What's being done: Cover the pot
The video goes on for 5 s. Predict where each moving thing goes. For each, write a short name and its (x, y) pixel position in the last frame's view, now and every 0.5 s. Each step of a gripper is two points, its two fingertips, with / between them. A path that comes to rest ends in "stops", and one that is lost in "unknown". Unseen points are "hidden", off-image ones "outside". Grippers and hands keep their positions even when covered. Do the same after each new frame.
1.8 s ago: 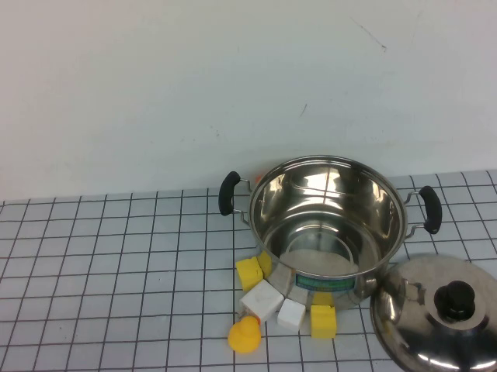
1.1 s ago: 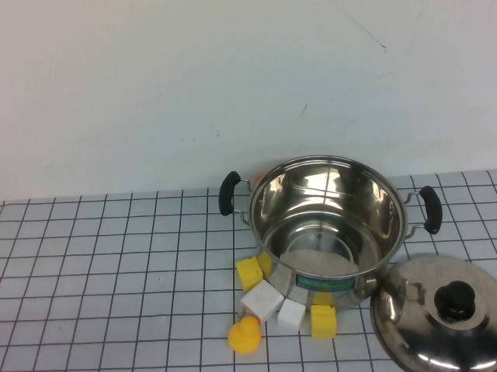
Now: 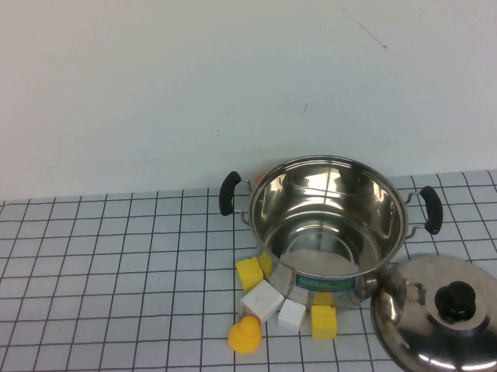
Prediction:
steel pot lid with black knob: (449, 318) (449, 318) (449, 318) (449, 318) (449, 318) (449, 318) (452, 317) (470, 305) (449, 274) (362, 222) (323, 199)
robot's right gripper: outside outside outside (462, 288)/outside (441, 288)/(479, 272) (441, 306)/(474, 289) (453, 304)/(473, 292) outside outside (363, 187)/(379, 170) (319, 174)/(333, 158)

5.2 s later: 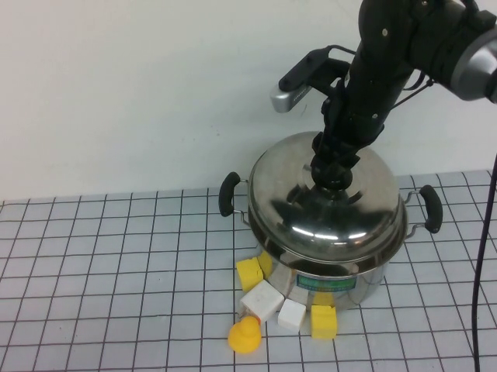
steel pot lid with black knob: (324, 197) (326, 204) (326, 205) (326, 206) (327, 211) stops
robot's right gripper: (326, 173)/(340, 156) (327, 183)/(340, 165) (327, 184)/(340, 166) (327, 184)/(340, 166) (326, 185)/(341, 165) (326, 171)/(344, 148) (419, 129)/(420, 129) outside outside outside outside

